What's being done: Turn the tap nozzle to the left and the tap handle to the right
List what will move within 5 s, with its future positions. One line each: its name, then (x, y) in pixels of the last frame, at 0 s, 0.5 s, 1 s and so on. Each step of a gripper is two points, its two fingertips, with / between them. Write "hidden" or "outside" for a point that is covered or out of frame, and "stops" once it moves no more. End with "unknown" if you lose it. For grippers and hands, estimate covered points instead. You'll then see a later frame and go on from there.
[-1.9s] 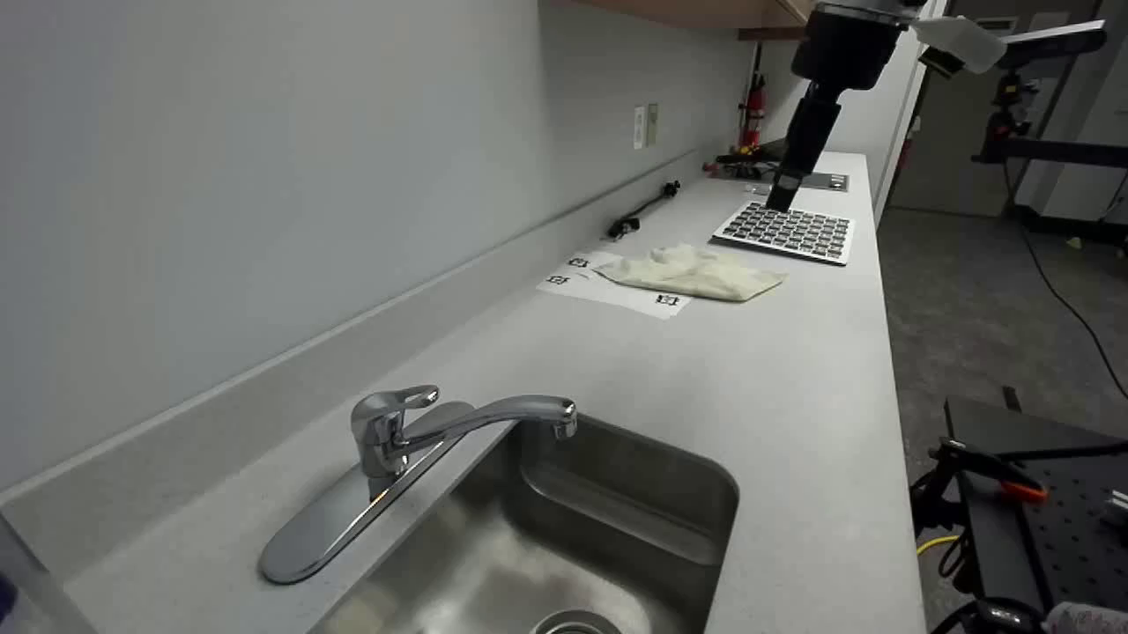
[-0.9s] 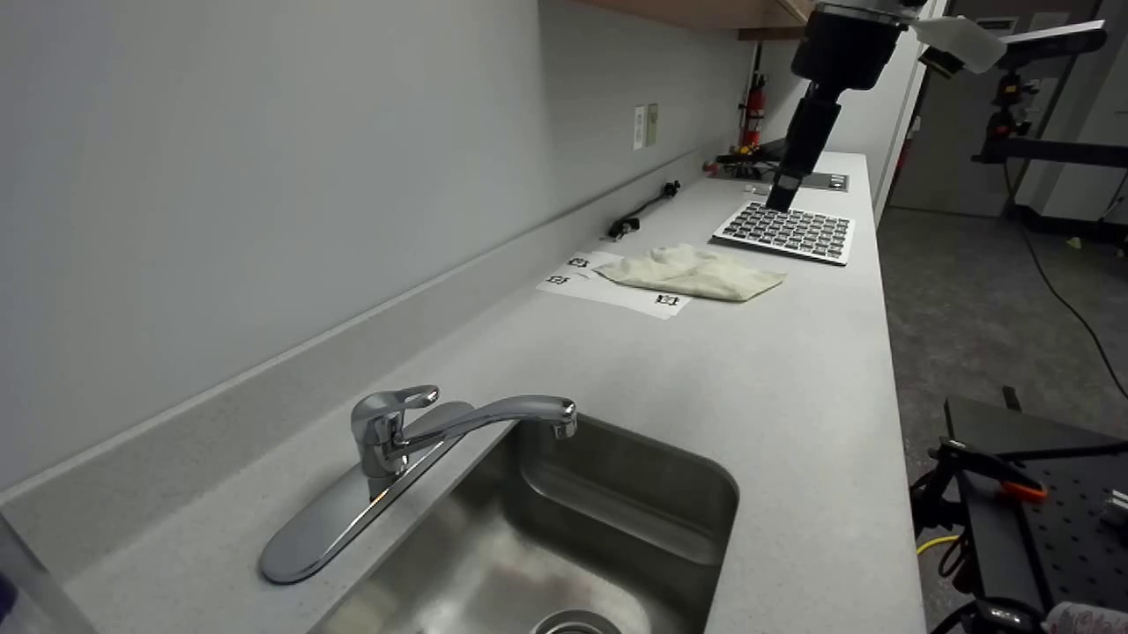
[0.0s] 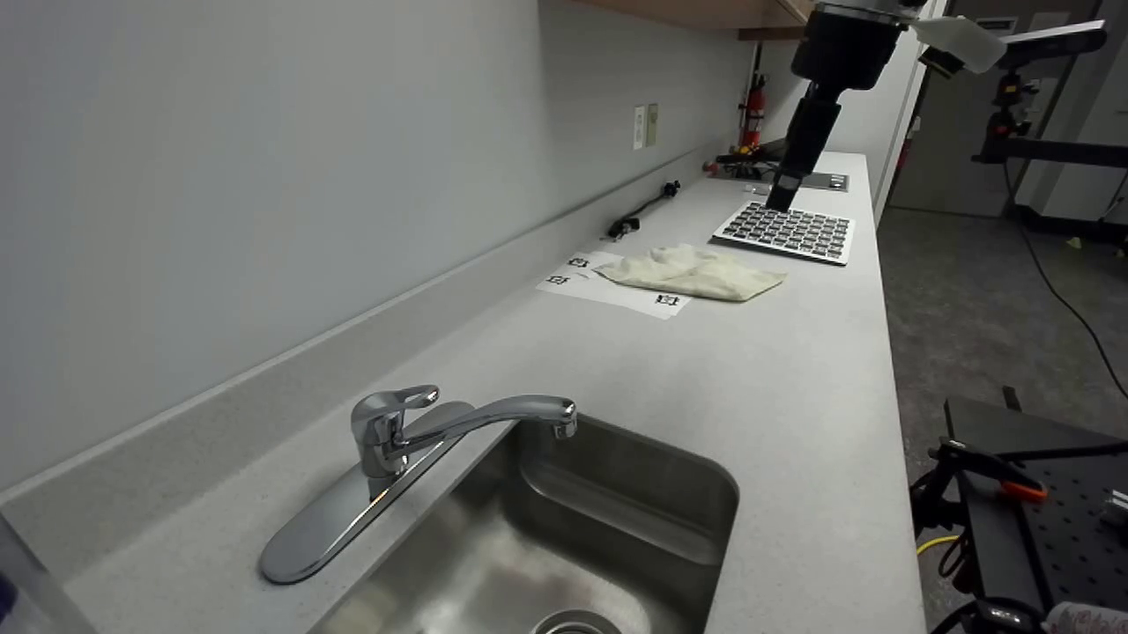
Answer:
gripper: (783, 184)/(777, 208) (783, 184)/(777, 208) (783, 184)/(777, 209) (782, 187)/(780, 212) (782, 187)/(781, 212) (782, 187)/(781, 212) (778, 188)/(783, 213) (777, 188)/(783, 213) (777, 188)/(783, 213) (773, 188)/(788, 215) (736, 174)/(746, 199)

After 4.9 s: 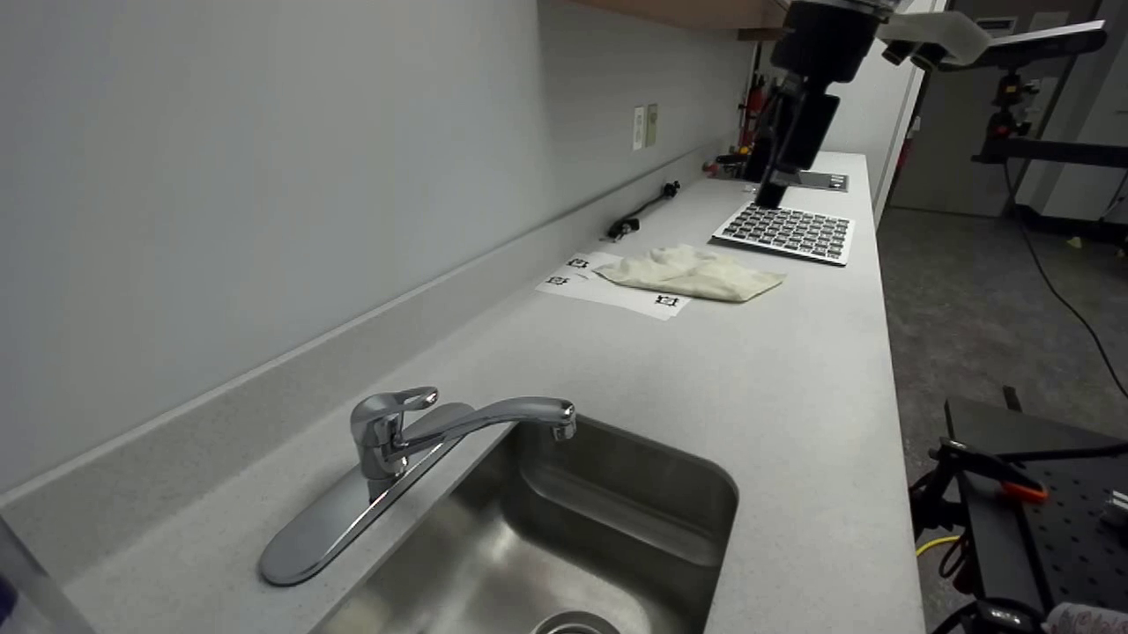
gripper: (752, 180)/(766, 206) (636, 170)/(630, 195) (628, 172)/(621, 196) (621, 178)/(619, 205) (589, 207)/(592, 242) (555, 238)/(556, 282) (543, 276)/(541, 326) (550, 315)/(552, 369) (552, 337)/(557, 393) stops

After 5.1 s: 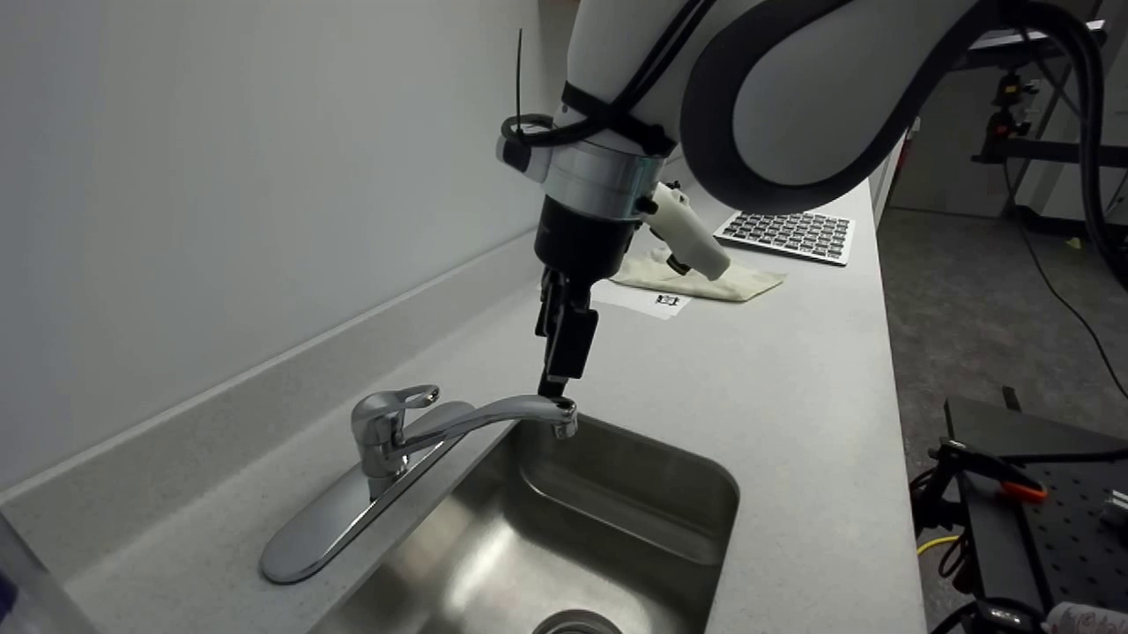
chrome tap nozzle: (490, 419) (487, 424) (449, 465) (402, 501) (375, 517) (371, 518) stops
gripper: (544, 336)/(548, 393) (522, 352)/(530, 412) (477, 389)/(488, 461) (423, 433)/(431, 518) (390, 443)/(393, 532) (393, 442)/(397, 529) (425, 453)/(436, 538) (453, 433)/(466, 512) (464, 356)/(474, 422) (418, 300)/(414, 366) (390, 311)/(375, 380)

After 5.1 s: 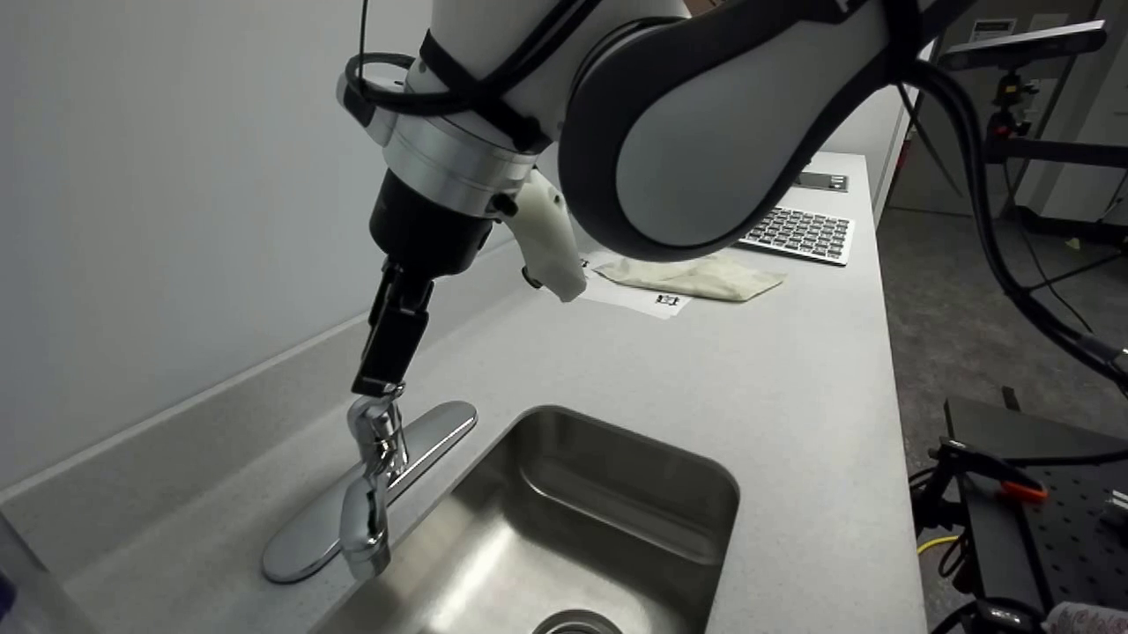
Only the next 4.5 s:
chrome tap handle: (374, 409) (388, 407) (395, 403) stops
gripper: (383, 317)/(367, 388) (397, 334)/(384, 405) (445, 355)/(438, 422) (467, 362)/(461, 427) (450, 339)/(440, 405) (466, 283)/(456, 343) (515, 275)/(513, 327) (569, 259)/(575, 303) (612, 244)/(624, 283) (622, 243)/(635, 282)

